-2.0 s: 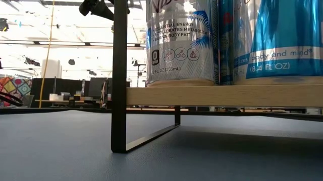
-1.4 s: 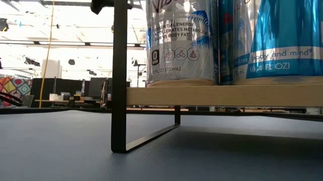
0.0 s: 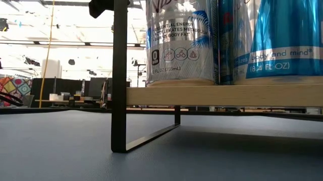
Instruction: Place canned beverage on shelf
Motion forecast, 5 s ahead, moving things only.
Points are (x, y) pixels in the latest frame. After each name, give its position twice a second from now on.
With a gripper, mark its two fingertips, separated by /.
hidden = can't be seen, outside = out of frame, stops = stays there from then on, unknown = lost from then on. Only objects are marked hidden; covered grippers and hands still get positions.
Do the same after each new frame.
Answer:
robot's left gripper: (129, 12)/(131, 4) (129, 12)/(131, 5) (129, 12)/(131, 5) (129, 12)/(131, 5) (129, 12)/(131, 5) (129, 12)/(131, 5) outside outside outside outside outside

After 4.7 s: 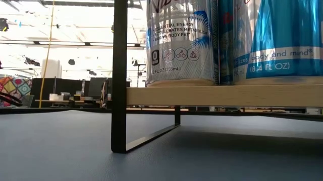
robot's left gripper: outside outside outside outside outside (90, 7)/outside (84, 9)/outside (80, 18)/(73, 6) (76, 53)/(70, 43) (73, 57)/(68, 47) (73, 57)/(68, 47)
robot's right gripper: outside outside outside outside outside outside outside outside (306, 12)/(306, 12) (307, 23)/(307, 23) (307, 24)/(307, 24)

